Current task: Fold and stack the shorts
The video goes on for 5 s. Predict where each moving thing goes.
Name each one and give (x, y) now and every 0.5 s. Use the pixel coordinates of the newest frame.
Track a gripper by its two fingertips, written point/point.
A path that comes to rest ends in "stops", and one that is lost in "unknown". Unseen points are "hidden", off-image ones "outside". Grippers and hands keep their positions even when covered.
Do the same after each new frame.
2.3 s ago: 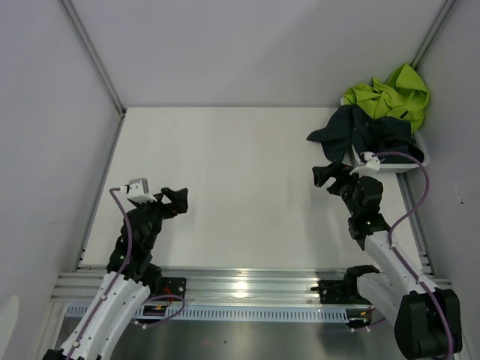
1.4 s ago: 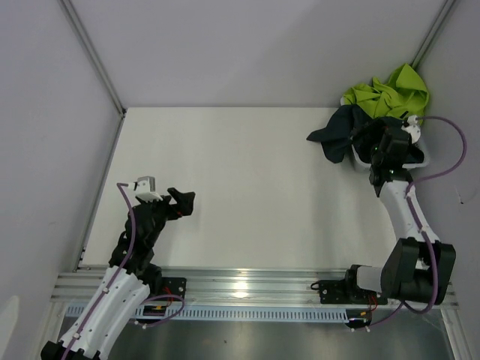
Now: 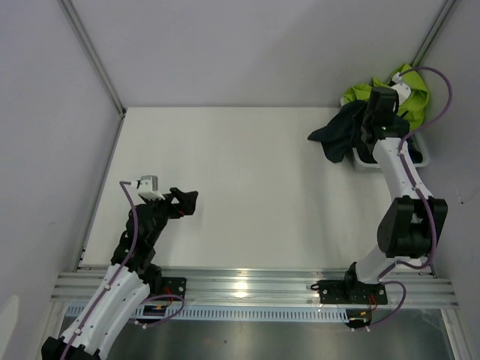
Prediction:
dark navy shorts: (364, 133) (314, 154) (264, 174) (260, 181) (256, 187) stops
robot's left gripper: (175, 194)/(196, 192) (175, 194)/(196, 192) (173, 193)/(194, 191) (175, 195)/(196, 192) (179, 197)/(200, 196) (178, 196)/(199, 195) (175, 194)/(196, 192) (192, 192)/(211, 194) (213, 195)/(232, 197) (221, 193)/(234, 193) (228, 192)/(228, 192)
robot's right gripper: (363, 114)/(363, 114) (329, 77)/(329, 77) (271, 111)/(274, 112) (269, 146)/(284, 152) (239, 195)/(254, 189) (232, 195)/(246, 184) (245, 176)/(245, 176) (238, 157)/(238, 157) (236, 155)/(236, 155) (230, 158)/(230, 158) (246, 156)/(246, 156)

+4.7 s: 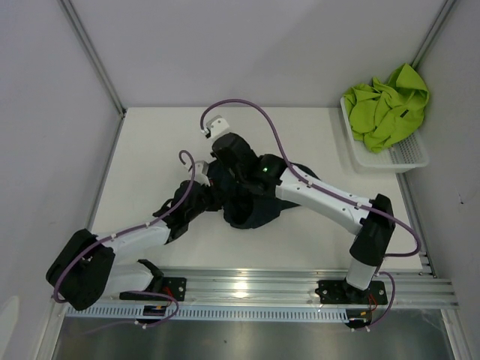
dark navy shorts: (255, 187) (256, 188) (250, 191) (248, 191) (247, 191) (246, 192) (250, 196) (249, 193) (240, 185) (238, 170) (236, 176)
robot's left gripper: (228, 194)/(229, 194) (223, 191)/(223, 191) (214, 201)/(214, 201) (212, 201)/(212, 201) (209, 196)/(209, 196) (207, 193)/(208, 193) (209, 194)/(219, 194) (203, 198)/(213, 197) (200, 178)/(201, 178) (170, 126)/(170, 126) (156, 114)/(156, 114)
robot's right gripper: (232, 154)/(232, 154) (246, 159)/(246, 159) (231, 172)/(234, 170) (223, 185)/(231, 178) (235, 172)/(237, 171) (238, 143)/(238, 143) (222, 144)/(222, 144) (248, 126)/(248, 126) (285, 123)/(285, 123) (296, 120)/(296, 120) (297, 111)/(297, 111)

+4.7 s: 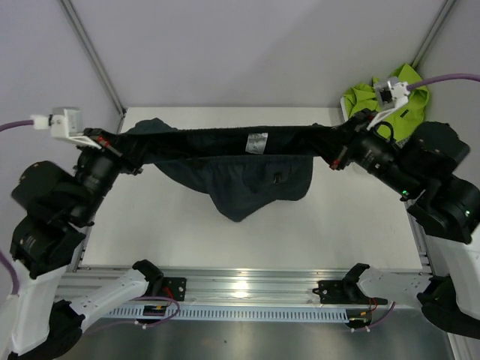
dark navy shorts: (236, 162) (236, 190) (245, 185) (250, 182) stops
robot's left gripper: (149, 127)/(149, 127) (187, 103)/(187, 103) (211, 123)/(224, 118) (198, 115)/(221, 107) (221, 177)/(244, 177) (209, 189)/(232, 189) (207, 193)/(230, 193) (207, 194)/(230, 194) (204, 196)/(227, 197) (219, 217)/(241, 218) (228, 211)/(249, 213)
robot's right gripper: (305, 131)/(305, 131) (293, 118)/(293, 118) (284, 124)/(297, 131) (296, 130)/(314, 136) (287, 197)/(304, 197) (297, 219)/(307, 219) (297, 221)/(305, 220) (298, 218)/(298, 218) (272, 223)/(275, 222) (292, 217)/(302, 216) (294, 217)/(301, 216)

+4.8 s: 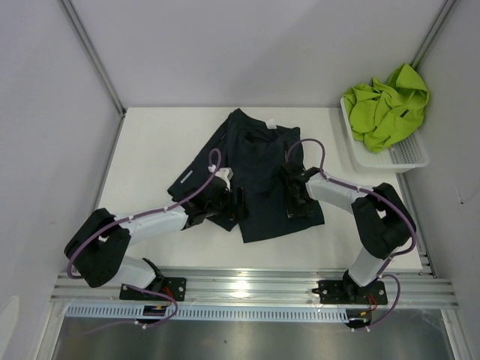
dark navy shorts: (250, 182) (247, 182) (241, 185) (229, 198) (229, 198) (229, 198) (229, 198) (230, 198) stops
robot's left gripper: (227, 212)/(248, 214) (225, 211)/(247, 212) (209, 206)/(232, 206) (196, 211)/(219, 211) (214, 230)/(236, 236) (216, 242)/(238, 252) (219, 246)/(241, 256) (225, 249)/(245, 259) (232, 251)/(247, 260) (245, 255)/(245, 255) (244, 250)/(244, 250)
robot's right gripper: (294, 219)/(304, 217) (296, 217)/(297, 216) (260, 241)/(260, 241) (234, 233)/(245, 229) (281, 165)/(294, 168) (271, 169)/(287, 173) (276, 175)/(276, 175) (276, 161)/(276, 161) (277, 162)/(277, 162) (278, 162)/(278, 162) (281, 160)/(281, 160)

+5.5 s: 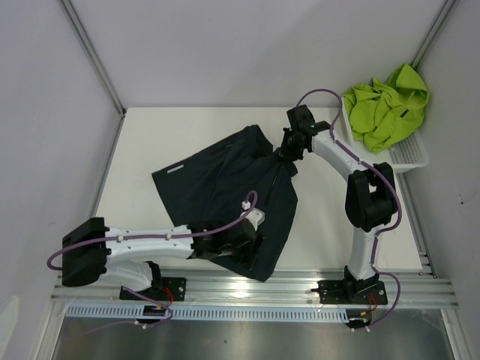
robot's left gripper: (240, 250)/(256, 260) (242, 261)/(255, 270) (251, 265)/(251, 265) (246, 257)/(246, 257) (246, 257)/(262, 269) (248, 270)/(264, 280) (256, 268)/(274, 278) (247, 260)/(265, 277) (248, 258)/(261, 279) (260, 259)/(270, 282) (267, 260)/(272, 271)

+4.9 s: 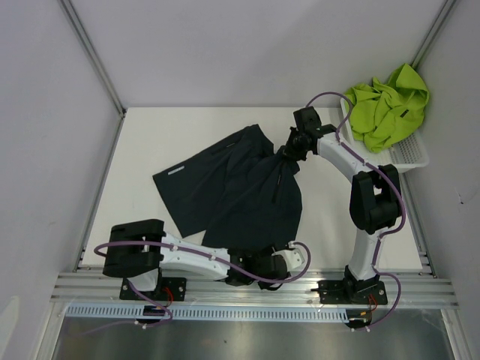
dark navy shorts: (238, 197) (240, 189) (243, 181) (251, 179) (258, 187) (251, 190) (252, 178) (254, 167) (234, 115) (231, 91) (239, 110)
robot's left gripper: (266, 260)/(273, 275) (271, 255)/(271, 255) (259, 236)/(259, 236) (205, 187)/(205, 187) (141, 161)/(141, 161) (125, 136)/(125, 136) (149, 138)/(149, 138) (167, 99)/(167, 99) (160, 44)/(160, 44) (176, 59)/(176, 59) (158, 44)/(158, 44)
robot's right gripper: (284, 158)/(284, 158) (284, 158)/(284, 158) (294, 150)/(294, 150) (317, 134)/(317, 134) (333, 145)/(333, 145) (324, 133)/(324, 133) (315, 121)/(315, 121) (318, 110)/(318, 110) (299, 53)/(299, 53) (301, 81)/(301, 81) (315, 69)/(315, 69)

